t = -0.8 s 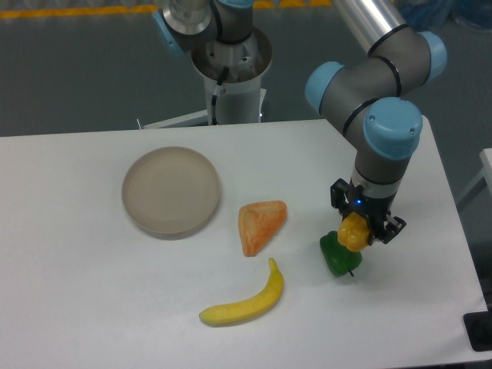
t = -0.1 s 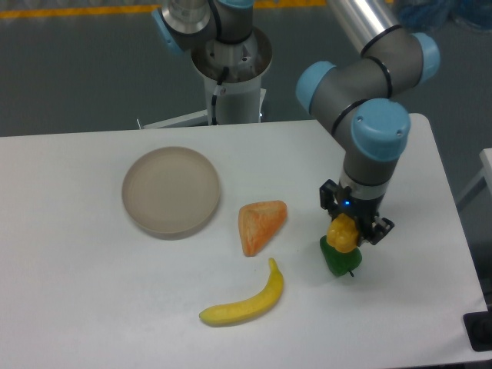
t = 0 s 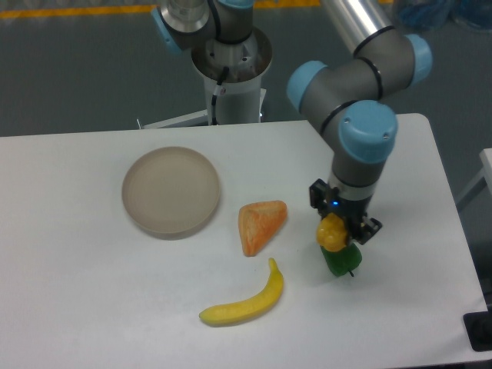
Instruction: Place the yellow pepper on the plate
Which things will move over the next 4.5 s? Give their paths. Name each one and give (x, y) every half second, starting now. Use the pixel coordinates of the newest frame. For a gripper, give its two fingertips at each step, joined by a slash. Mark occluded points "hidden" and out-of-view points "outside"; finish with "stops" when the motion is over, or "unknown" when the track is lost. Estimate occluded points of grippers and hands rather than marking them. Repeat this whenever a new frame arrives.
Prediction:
yellow pepper: (334, 231) (231, 224) (197, 206) (170, 192) stops
gripper: (339, 234)/(338, 234) (246, 228)/(246, 228) (175, 198)/(175, 198) (171, 194)/(166, 187) (181, 205)/(159, 175) (193, 214)/(169, 184) (227, 220)/(198, 192) (336, 228)/(301, 201) (375, 231)/(341, 203) (376, 230)/(345, 199)

